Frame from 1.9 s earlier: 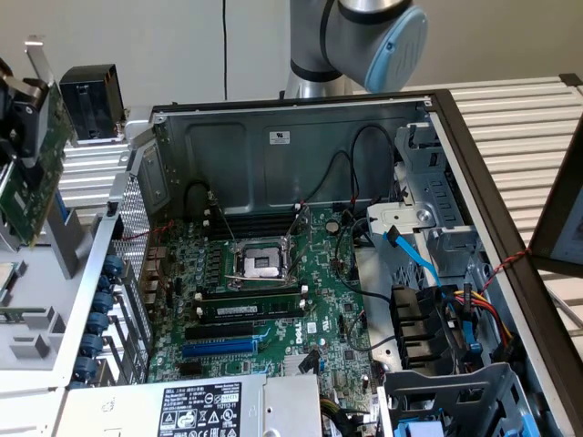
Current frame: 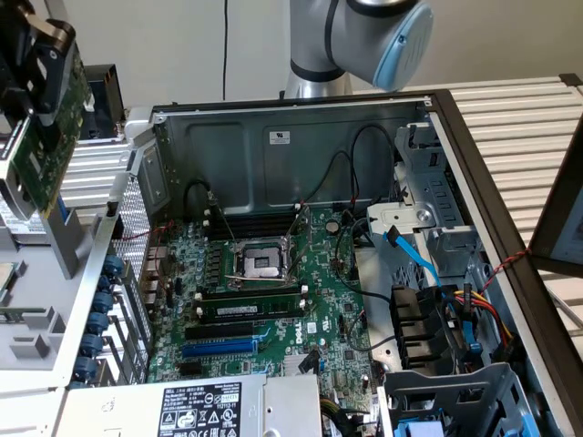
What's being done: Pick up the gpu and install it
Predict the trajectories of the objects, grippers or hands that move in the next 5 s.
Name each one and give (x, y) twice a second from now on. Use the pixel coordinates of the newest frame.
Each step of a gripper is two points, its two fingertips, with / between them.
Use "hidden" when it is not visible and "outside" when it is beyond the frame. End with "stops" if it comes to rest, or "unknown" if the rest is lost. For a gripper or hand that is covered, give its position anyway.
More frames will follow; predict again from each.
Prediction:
green graphics card with black fan: (44, 143) (54, 142) (64, 141) (74, 140) (90, 139) (113, 139) (138, 138) (162, 138) (185, 138) (209, 137) (233, 136)
black two-finger gripper: (32, 150)/(50, 150) (43, 147)/(61, 147) (54, 144)/(72, 144) (65, 140)/(84, 141) (81, 138)/(100, 139) (105, 138)/(125, 139) (130, 138)/(150, 139) (154, 138)/(174, 139) (177, 138)/(198, 139) (201, 137)/(223, 138) (224, 135)/(247, 137)

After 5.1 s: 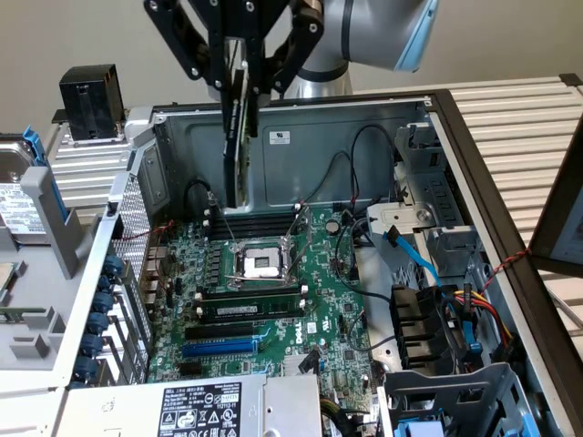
green graphics card with black fan: (238, 136) (259, 136) (272, 136) (273, 136) (273, 136) (273, 136) (273, 138) (271, 140) (270, 141) (269, 143) (267, 145)
black two-finger gripper: (229, 135)/(251, 137) (249, 135)/(272, 138) (261, 136)/(284, 138) (262, 136)/(285, 138) (262, 136)/(285, 138) (262, 136)/(285, 139) (261, 139)/(284, 140) (259, 142)/(283, 142) (258, 145)/(281, 143) (256, 149)/(279, 145) (254, 153)/(276, 147)

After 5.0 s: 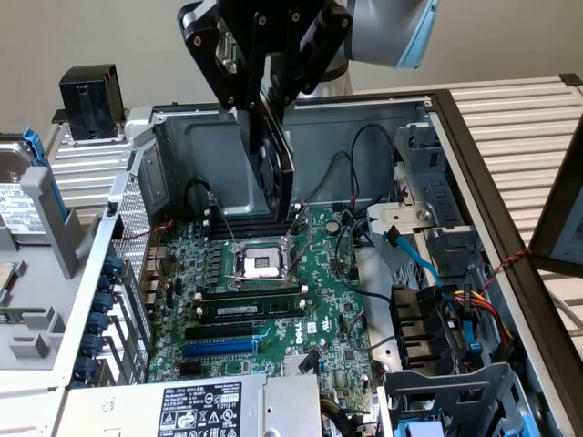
black two-finger gripper: (254, 153)/(276, 147) (253, 156)/(274, 150) (254, 160)/(274, 153) (257, 166)/(276, 157) (259, 168)/(277, 160) (261, 170)/(278, 162) (262, 173)/(279, 163) (264, 175)/(279, 165) (266, 177)/(281, 167) (270, 179)/(282, 168) (273, 181)/(283, 169)

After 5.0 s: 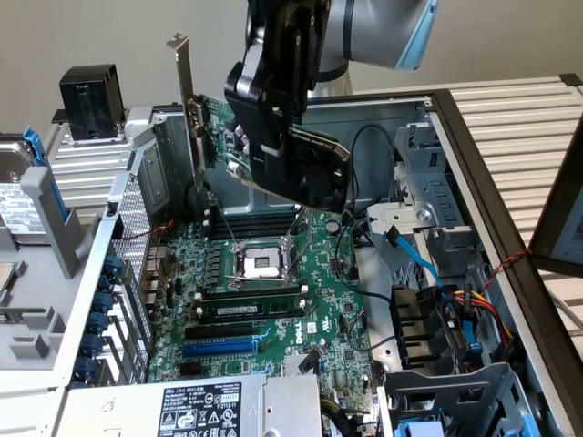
green graphics card with black fan: (265, 153) (265, 154) (264, 154) (262, 156) (261, 156) (258, 157) (256, 160) (256, 163) (257, 164) (256, 166) (255, 169)

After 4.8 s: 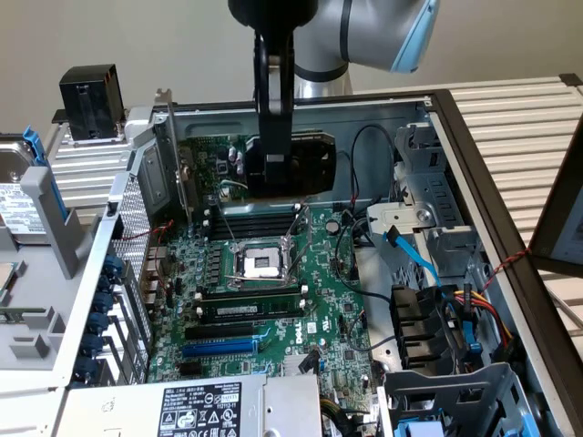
green graphics card with black fan: (256, 167) (253, 172) (250, 175) (249, 178) (248, 185) (245, 196) (244, 201) (242, 208) (238, 216) (234, 224) (231, 232)
black two-finger gripper: (275, 187)/(275, 175) (273, 190)/(273, 178) (270, 193)/(270, 181) (268, 197)/(268, 185) (267, 203)/(267, 191) (264, 213)/(264, 201) (263, 218)/(262, 206) (260, 224)/(259, 212) (256, 231)/(255, 220) (251, 239)/(250, 228) (246, 248)/(245, 236)

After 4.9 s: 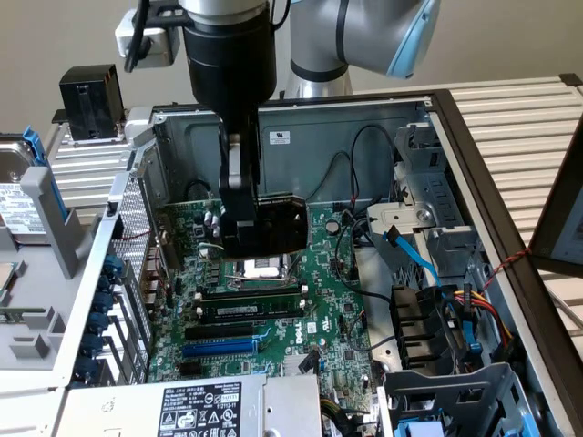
green graphics card with black fan: (231, 230) (230, 241) (228, 251) (226, 261) (225, 270) (224, 271) (223, 271) (221, 276) (216, 282) (213, 289) (212, 294)
black two-finger gripper: (247, 246)/(246, 234) (243, 256)/(242, 244) (239, 266)/(239, 255) (235, 277)/(235, 265) (232, 285)/(232, 273) (231, 286)/(231, 274) (231, 287)/(231, 275) (229, 291)/(229, 279) (225, 298)/(225, 286) (221, 304)/(221, 293) (220, 309)/(220, 297)

